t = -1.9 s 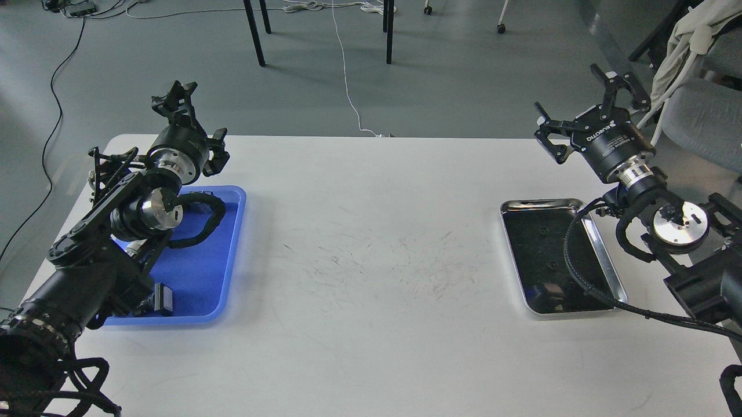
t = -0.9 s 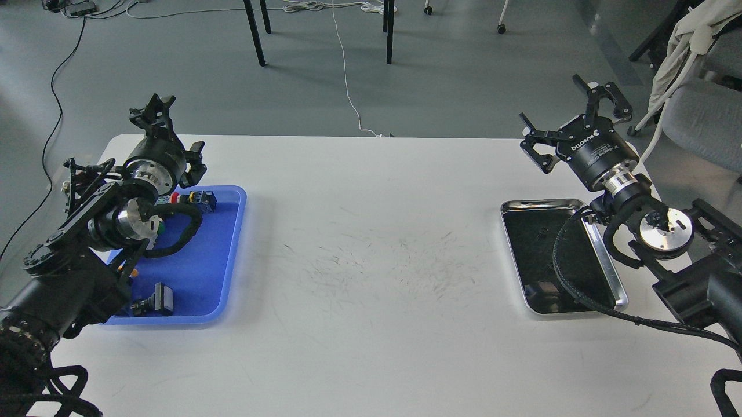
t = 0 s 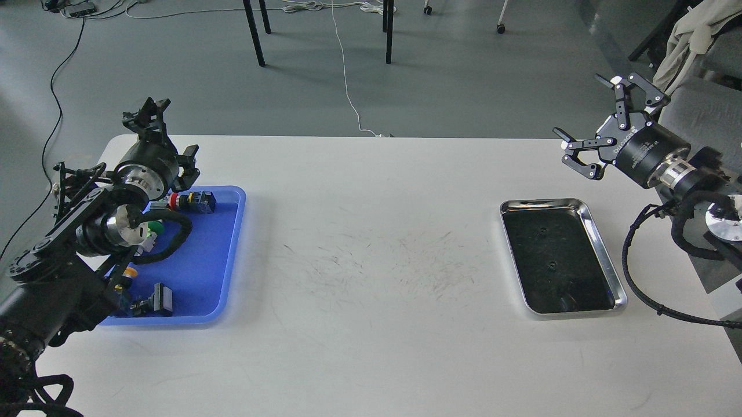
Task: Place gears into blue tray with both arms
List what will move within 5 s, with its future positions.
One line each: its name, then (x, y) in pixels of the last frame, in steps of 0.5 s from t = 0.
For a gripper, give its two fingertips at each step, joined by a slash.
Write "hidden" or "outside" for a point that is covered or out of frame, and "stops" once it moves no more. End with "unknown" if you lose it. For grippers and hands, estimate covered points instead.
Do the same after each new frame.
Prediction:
robot's left gripper: (163, 104)/(192, 145) (165, 96)/(193, 137) (142, 95)/(172, 137) (129, 93)/(159, 134) (129, 89)/(161, 130) (125, 89)/(157, 130) (117, 92)/(150, 133) (109, 90)/(142, 131) (108, 90)/(141, 132) (104, 89)/(137, 131) (97, 87)/(130, 129)
robot's right gripper: (591, 78)/(555, 127) (577, 70)/(575, 124) (564, 151)/(604, 171) (545, 211)/(591, 208) (542, 228)/(587, 225) (527, 228)/(568, 225) (531, 230)/(563, 228) (546, 228)/(551, 228) (548, 220)/(549, 220) (449, 172)/(450, 172) (359, 197)/(360, 197)

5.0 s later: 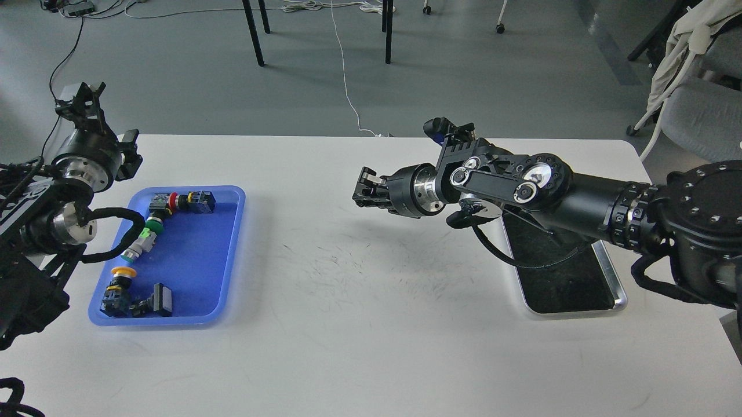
robot's left gripper: (97, 87)/(130, 130) (98, 88)/(132, 131) (98, 91)/(131, 132) (96, 89)/(130, 131) (89, 96)/(123, 138) (120, 64)/(144, 113) (284, 162)/(259, 178) (352, 252)/(317, 228) (366, 268)/(334, 244) (370, 272)/(346, 255) (359, 265)/(354, 261)
robot's right gripper: (360, 197)/(361, 198) (353, 237)/(355, 238) (349, 254)/(356, 257) (345, 256)/(368, 266) (341, 193)/(372, 214) (434, 16)/(428, 70) (651, 29)/(600, 72) (625, 125)/(580, 157) (621, 132)/(577, 165) (618, 134)/(575, 167) (623, 130)/(579, 163)

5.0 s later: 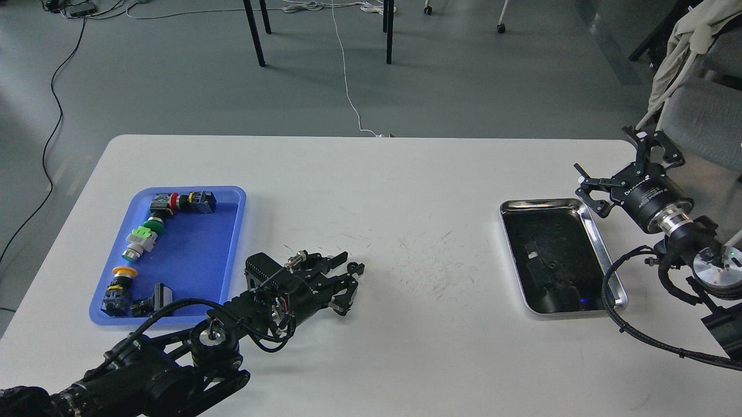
small black gear: (352, 268) (307, 228) (225, 210) (197, 218) (200, 233) stops
robot's left gripper: (359, 264)/(354, 261) (343, 237)/(340, 235) (211, 204)/(208, 203) (204, 222)/(200, 221) (217, 237)/(183, 226) (197, 133)/(158, 137) (259, 87)/(256, 126) (294, 97)/(298, 139) (292, 93)/(296, 136) stops
robot's right gripper: (623, 130)/(579, 163) (623, 127)/(579, 160) (624, 125)/(579, 159) (624, 119)/(579, 153) (624, 119)/(579, 153) (624, 99)/(578, 136) (593, 90)/(589, 142) (573, 239)/(618, 241) (547, 263)/(589, 263) (543, 269)/(561, 268) (549, 266)/(550, 266)

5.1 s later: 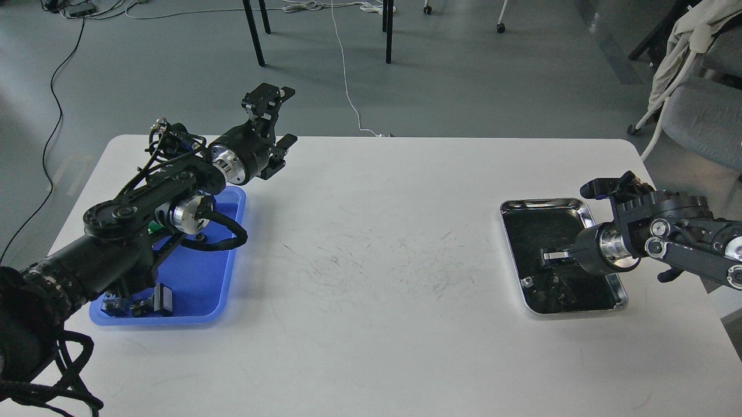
small black gear: (547, 262) hidden hidden hidden (347, 281) (350, 279) (350, 279) (350, 279) (350, 279) (349, 271) (342, 257)
robot's left gripper: (287, 92)/(291, 135) (285, 92)/(289, 135) (277, 87)/(282, 130) (278, 87)/(284, 130) (277, 87)/(282, 130) (264, 72)/(270, 116) (316, 181)/(292, 197) (366, 267)/(334, 246) (380, 286)/(356, 264) (356, 276)/(352, 273) (350, 252)/(349, 251)
robot's right gripper: (545, 262)/(546, 262) (394, 171)/(394, 171) (333, 244)/(334, 244) (345, 271)/(348, 273) (336, 252)/(367, 275) (338, 107)/(352, 153) (608, 53)/(568, 99) (631, 132)/(588, 169) (619, 150)/(578, 186) stops

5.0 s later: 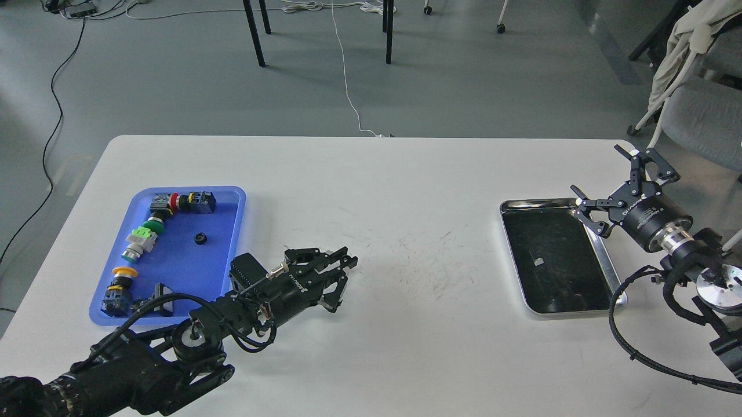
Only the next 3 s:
small black gear: (347, 258) (235, 223) (188, 242) (187, 255) (189, 264) hidden (189, 264)
robot's left gripper: (352, 256)/(351, 255) (227, 205)/(226, 204) (193, 241)/(192, 240) (194, 253)/(189, 252) (204, 255)/(166, 244) (183, 122)/(159, 146) (253, 105)/(267, 147)
robot's right gripper: (615, 147)/(575, 183) (614, 149)/(574, 185) (607, 150)/(568, 186) (607, 149)/(568, 185) (608, 147)/(568, 183) (603, 128)/(563, 166) (630, 99)/(583, 137)

